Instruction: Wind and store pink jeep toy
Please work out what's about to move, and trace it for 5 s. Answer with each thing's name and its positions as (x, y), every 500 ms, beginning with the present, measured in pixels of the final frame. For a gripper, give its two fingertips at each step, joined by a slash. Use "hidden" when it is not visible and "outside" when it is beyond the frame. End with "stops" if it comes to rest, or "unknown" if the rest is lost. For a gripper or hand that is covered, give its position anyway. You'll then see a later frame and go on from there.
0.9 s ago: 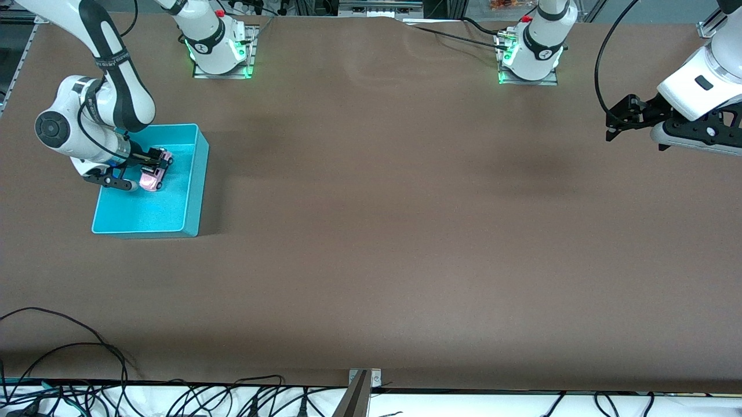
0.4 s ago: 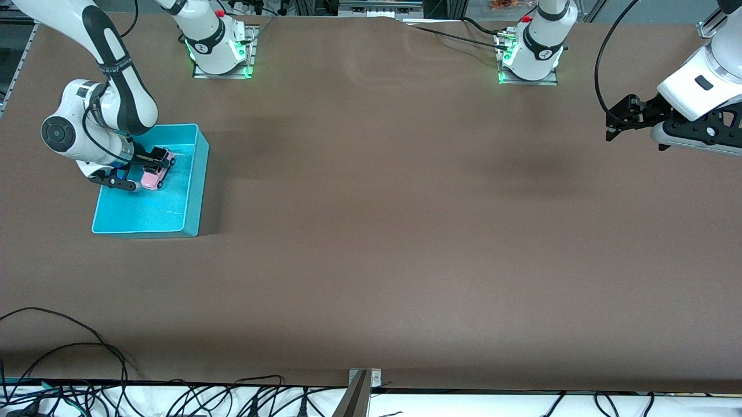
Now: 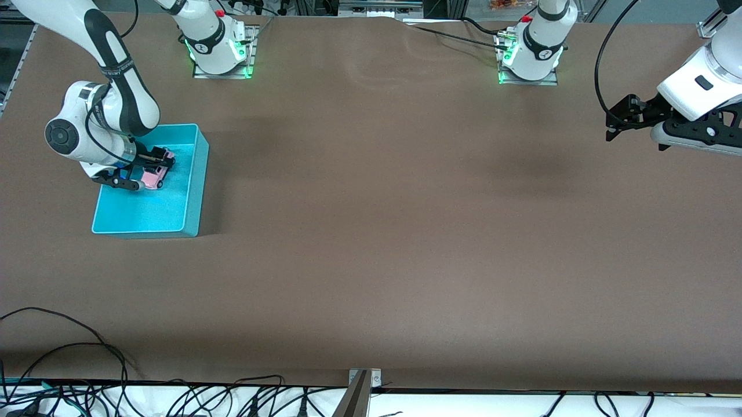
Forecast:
robot's right gripper: (147, 158)/(170, 163) (132, 149)/(161, 155) (119, 143)/(151, 149) (97, 126)/(131, 132) (86, 119)/(123, 124) (59, 110)/(101, 114) (33, 106)/(78, 110) (35, 114)/(81, 117) (48, 118)/(93, 120) (44, 124)/(90, 127) (46, 126)/(93, 128)

